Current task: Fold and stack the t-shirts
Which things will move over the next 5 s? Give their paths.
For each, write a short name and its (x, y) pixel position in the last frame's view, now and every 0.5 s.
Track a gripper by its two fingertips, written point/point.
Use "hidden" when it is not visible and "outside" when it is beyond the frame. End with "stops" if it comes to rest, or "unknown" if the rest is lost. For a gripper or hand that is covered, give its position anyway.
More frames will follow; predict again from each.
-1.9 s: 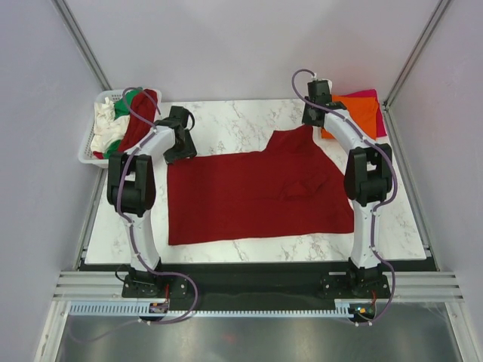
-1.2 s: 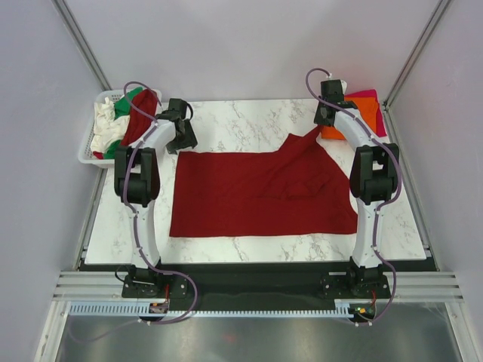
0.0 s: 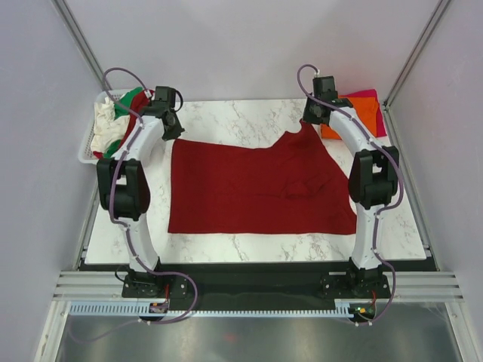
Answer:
dark red t-shirt: (263, 186) (262, 190) (262, 200) (263, 204) (264, 204) (256, 198) (248, 193) stops
robot's left gripper: (175, 137)/(175, 137) (167, 150)/(167, 150) (162, 176)/(162, 176) (150, 192)/(167, 186) (172, 190)/(186, 186) (186, 209)/(199, 207) (219, 239)/(233, 238) (231, 226)/(252, 224) (198, 252)/(217, 251) (212, 245)/(229, 242) (216, 250)/(232, 247)
robot's right gripper: (308, 120)/(308, 120) (315, 121)/(315, 121) (333, 157)/(333, 157) (338, 183)/(362, 195) (318, 202)/(339, 215) (299, 171)/(319, 181) (245, 114)/(261, 122) (248, 104)/(267, 107) (274, 163)/(295, 166) (270, 233)/(290, 232) (267, 257)/(281, 256)

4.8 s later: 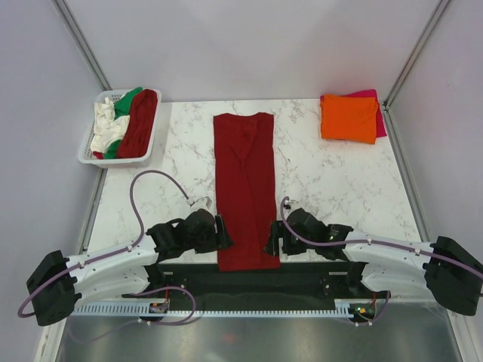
dark red t-shirt: (246, 192) (246, 192) (246, 192) (246, 192) (245, 193) (244, 184) (244, 170) (245, 163) stops
robot's left gripper: (216, 245)/(232, 242) (220, 251)/(235, 248) (222, 253)/(235, 250) (221, 256)/(233, 254) (223, 259)/(223, 259) (225, 243)/(225, 243) (221, 202)/(221, 202) (221, 173)/(221, 173) (210, 147)/(226, 142) (219, 173)/(229, 172) (224, 181)/(233, 179)
robot's right gripper: (264, 250)/(282, 249) (270, 259)/(281, 258) (275, 258)/(275, 258) (273, 258)/(273, 258) (275, 259)/(275, 259) (272, 245)/(272, 245) (275, 191)/(275, 191) (272, 166)/(272, 166) (265, 139)/(288, 140) (263, 168)/(265, 168) (258, 177)/(260, 177)

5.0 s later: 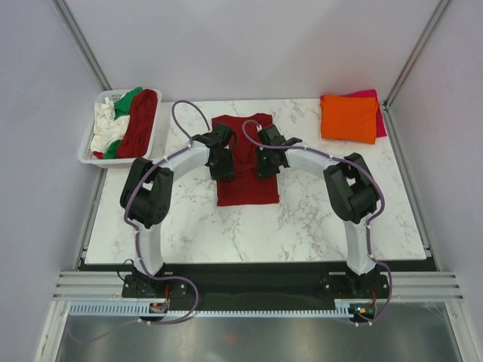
dark red t-shirt: (245, 160) (244, 158) (244, 158) (244, 158) (244, 158) (244, 159) (242, 170) (240, 175) (239, 172) stops
robot's left gripper: (224, 181)/(233, 179) (225, 140)/(236, 137) (208, 172)/(224, 169) (213, 199)/(229, 194) (218, 204)/(227, 201) (223, 202)/(223, 202) (221, 201)/(221, 201) (215, 179)/(215, 179) (219, 151)/(219, 151) (200, 143)/(215, 136) (190, 167)/(207, 162)
robot's right gripper: (258, 177)/(260, 177) (257, 131)/(269, 131) (271, 168)/(292, 169) (269, 191)/(284, 193) (269, 195)/(276, 196) (272, 197)/(272, 197) (273, 218)/(273, 218) (268, 176)/(268, 176) (269, 155)/(270, 155) (277, 128)/(299, 133) (262, 163)/(281, 167)

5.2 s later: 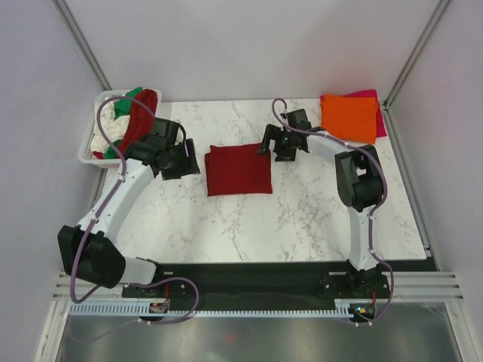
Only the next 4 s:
dark red t-shirt: (239, 170) (241, 168) (262, 154) (306, 130) (349, 114) stops
folded orange t-shirt: (349, 118) (349, 118) (349, 118) (352, 119) (357, 120) stops
robot's left gripper: (181, 176)/(198, 171) (173, 183)/(191, 180) (172, 184)/(189, 180) (172, 184)/(190, 181) (177, 187)/(194, 184) (178, 188)/(196, 186) (178, 187)/(196, 185) (170, 179)/(191, 175) (144, 150)/(167, 141)
robot's right gripper: (258, 155)/(276, 160) (257, 158)/(257, 158) (281, 134)/(281, 134) (319, 94)/(319, 94) (378, 113)/(378, 113) (371, 110)/(386, 122) (383, 80)/(400, 94) (280, 143)/(299, 148) (237, 200)/(257, 192)

